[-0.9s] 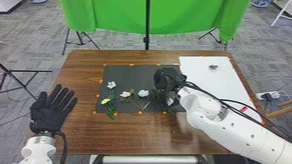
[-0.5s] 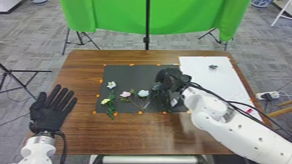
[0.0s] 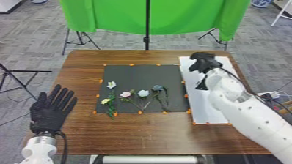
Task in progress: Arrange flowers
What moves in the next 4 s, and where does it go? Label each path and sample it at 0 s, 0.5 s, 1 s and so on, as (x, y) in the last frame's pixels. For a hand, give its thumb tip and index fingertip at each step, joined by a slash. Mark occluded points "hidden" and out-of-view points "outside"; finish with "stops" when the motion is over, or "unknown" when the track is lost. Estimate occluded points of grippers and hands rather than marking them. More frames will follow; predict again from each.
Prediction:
left hand: (43, 93)/(58, 85) (45, 93)/(60, 86) (44, 93)/(60, 85) (44, 92)/(59, 84) (44, 91)/(59, 83) (43, 91)/(59, 83) (43, 91)/(58, 83) (38, 89)/(55, 81) (32, 85)/(50, 75)
right hand: (190, 70)/(191, 58) (209, 73)/(212, 68) (199, 78)/(200, 74) (189, 84)/(187, 80) (179, 89)/(175, 86) (178, 87)/(175, 82) (177, 85)/(176, 77) (196, 74)/(196, 66) (204, 71)/(205, 64)

